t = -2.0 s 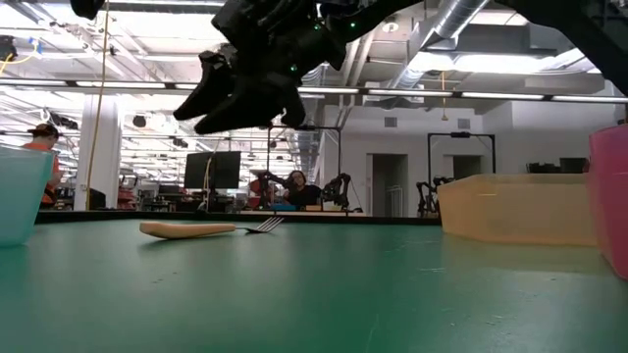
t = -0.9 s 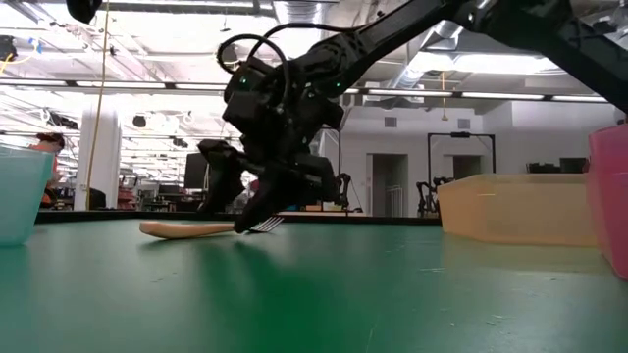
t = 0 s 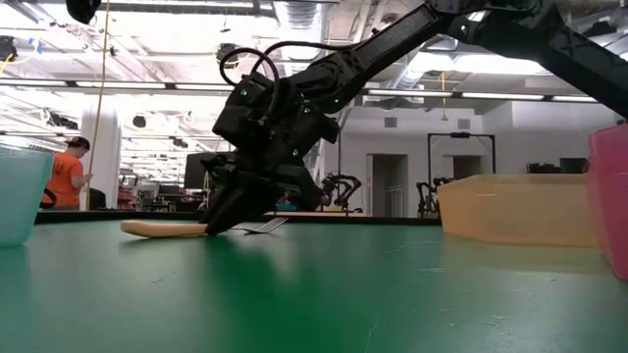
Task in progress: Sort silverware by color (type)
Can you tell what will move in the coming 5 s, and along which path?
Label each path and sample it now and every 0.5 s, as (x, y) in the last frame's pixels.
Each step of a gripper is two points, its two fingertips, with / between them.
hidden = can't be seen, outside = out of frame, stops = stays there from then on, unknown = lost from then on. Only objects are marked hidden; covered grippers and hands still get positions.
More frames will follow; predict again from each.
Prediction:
fork with wooden handle: (201, 227) (199, 225) (201, 216) (150, 160) (99, 104) hidden hidden hidden hidden hidden (19, 47)
robot's right gripper: (223, 254)/(219, 251) (215, 241)/(211, 239) (205, 219)/(202, 217) (182, 177)/(180, 175) (131, 118)/(129, 117) (13, 8)/(13, 7) outside outside outside outside outside

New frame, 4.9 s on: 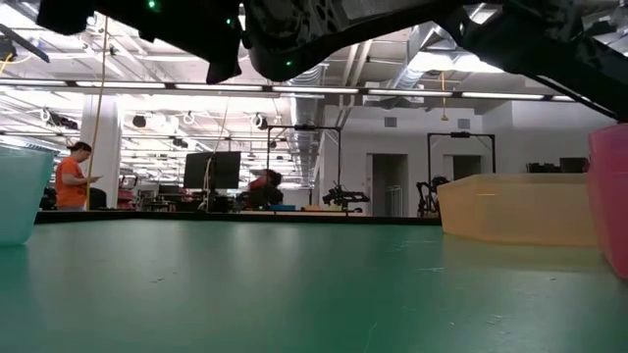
fork with wooden handle: (20, 41) (16, 73) (18, 118) hidden hidden hidden hidden hidden hidden hidden hidden

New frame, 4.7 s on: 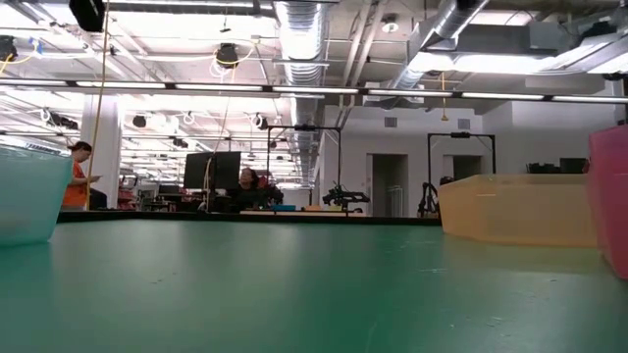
robot's left gripper: outside outside outside (137, 33)/(137, 33) (147, 97)/(147, 97) stops
robot's right gripper: outside outside (517, 5)/(502, 22) (502, 72)/(488, 86) (482, 114)/(476, 124) (482, 119)/(476, 128) stops

